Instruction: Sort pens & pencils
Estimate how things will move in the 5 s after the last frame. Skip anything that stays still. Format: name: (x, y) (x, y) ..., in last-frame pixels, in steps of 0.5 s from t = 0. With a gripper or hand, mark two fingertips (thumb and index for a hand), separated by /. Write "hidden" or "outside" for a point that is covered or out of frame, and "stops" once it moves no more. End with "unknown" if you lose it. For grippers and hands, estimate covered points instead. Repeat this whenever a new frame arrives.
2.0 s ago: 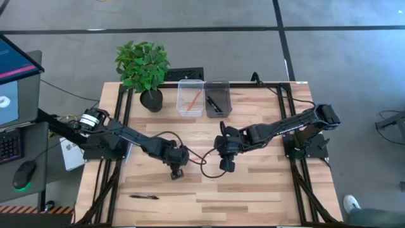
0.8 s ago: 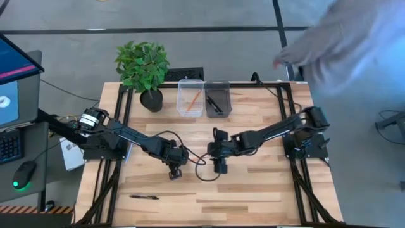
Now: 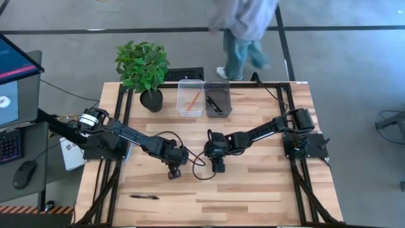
passer-by's hand: (211, 30)/(213, 34) (165, 30)/(170, 34) (115, 10)/(120, 13) (87, 12)/(93, 15) outside outside outside outside outside outside outside
robot's left gripper: (179, 163)/(179, 163) (181, 161)/(181, 161) (181, 160)/(181, 160) (183, 160)/(183, 160) (178, 160)/(178, 160) (178, 159)/(178, 160) (178, 157)/(178, 161) (179, 158)/(179, 161) (181, 154)/(181, 157) (176, 155)/(176, 158) (177, 155)/(177, 157)

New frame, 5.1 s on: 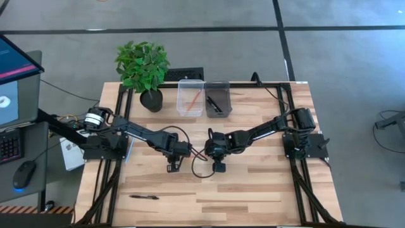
orange mechanical pencil: (196, 155) (196, 153) (200, 144) (200, 112) (199, 90) (196, 95) (192, 102) stops
robot's left gripper: (177, 156)/(177, 157) (177, 156)/(178, 156) (182, 149)/(182, 149) (182, 122)/(182, 122) (185, 107)/(185, 107) (183, 108)/(183, 108) (182, 107)/(183, 108) (179, 110)/(180, 111) (179, 110)/(180, 111) (162, 128)/(163, 129) (140, 131)/(141, 132)
robot's right gripper: (212, 158)/(212, 157) (212, 157)/(212, 155) (229, 149)/(230, 147) (244, 146)/(245, 144) (245, 147)/(246, 145) (247, 149)/(247, 147) (247, 149)/(247, 147) (247, 149)/(247, 147) (246, 149)/(247, 147) (239, 150)/(240, 148) (237, 148)/(237, 146)

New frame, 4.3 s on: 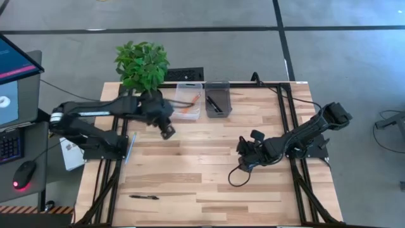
black pen: (144, 197) (144, 197) (144, 197) (144, 197) (144, 197) (144, 197) (144, 197) (144, 197) hidden hidden (188, 167)
robot's left gripper: (171, 120)/(171, 122) (142, 128)/(143, 129) (138, 133)/(139, 134) (137, 135)/(141, 139) (148, 160)/(150, 168) (145, 186)/(146, 195) (136, 194)/(136, 202) (137, 195)/(137, 199) (144, 192)/(144, 193) (158, 185)/(159, 186) (180, 171)/(180, 171)
robot's right gripper: (242, 150)/(243, 148) (238, 148)/(239, 146) (236, 148)/(237, 146) (236, 148)/(237, 146) (236, 148)/(237, 146) (233, 149)/(233, 147) (228, 150)/(229, 148) stops

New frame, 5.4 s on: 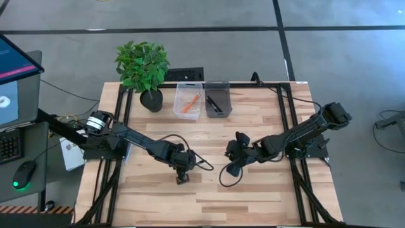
black pen: (194, 165) (203, 161) (208, 148) (215, 134) (215, 124) (215, 128) (216, 129) (216, 129) (217, 129) (219, 128) (220, 121)
robot's left gripper: (188, 168)/(188, 168) (197, 164)/(197, 164) (203, 150)/(203, 151) (211, 136)/(211, 136) (214, 126)/(214, 126) (214, 127)/(214, 128) (217, 128)/(217, 128) (217, 131)/(217, 132) (217, 130)/(217, 131) (218, 128)/(217, 132) (209, 133)/(206, 141)
robot's right gripper: (224, 155)/(225, 153) (223, 154)/(224, 153) (230, 146)/(231, 143) (235, 129)/(242, 119) (230, 126)/(238, 115) (222, 135)/(228, 121) (217, 135)/(222, 123) (216, 133)/(220, 121) (217, 130)/(218, 125) (217, 129)/(218, 126) (220, 111)/(221, 109)

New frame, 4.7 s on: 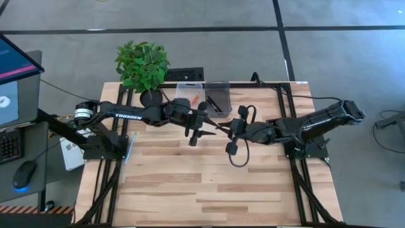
black pen: (221, 127) (220, 116) (219, 106) (219, 101) stops
robot's left gripper: (218, 127)/(216, 134) (198, 136)/(196, 144) (187, 137)/(186, 146) (185, 138)/(184, 146) (183, 139)/(181, 147) (162, 138)/(162, 146) (142, 143)/(147, 149) (137, 139)/(143, 145) (135, 138)/(141, 143) (132, 134)/(139, 139) (133, 131)/(140, 134)
robot's right gripper: (218, 126)/(219, 123) (221, 102)/(222, 100) (220, 95)/(221, 94) (216, 100)/(217, 99) (214, 100)/(217, 97) (221, 103)/(222, 100) (229, 115)/(231, 110) (228, 117)/(230, 113) (227, 118)/(229, 114) (226, 123)/(228, 119) (227, 129)/(228, 125)

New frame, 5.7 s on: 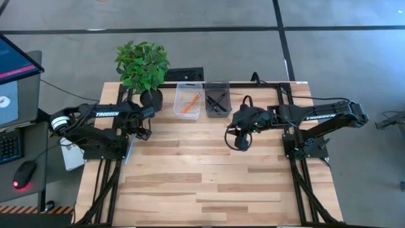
light blue mechanical pencil: (130, 148) (130, 149) (131, 150) (132, 151) (132, 152) (133, 153) (145, 157) (166, 162) (171, 158) (179, 144) (187, 131)
robot's left gripper: (132, 134)/(139, 138) (135, 136)/(141, 139) (137, 138)/(144, 141) (137, 138)/(144, 141) (140, 139)/(143, 141) (143, 143)/(143, 143) (149, 145)/(149, 145) (179, 154)/(179, 154) (189, 151)/(189, 151) (195, 146)/(195, 146) (202, 127)/(202, 127)
robot's right gripper: (227, 132)/(228, 127) (228, 140)/(228, 135) (228, 140)/(228, 135) (228, 140)/(228, 135) (228, 140)/(228, 135) (228, 140)/(228, 135) (227, 140)/(228, 135) (228, 140)/(228, 135) (228, 140)/(228, 135) (228, 140)/(228, 135) (232, 141)/(233, 136)

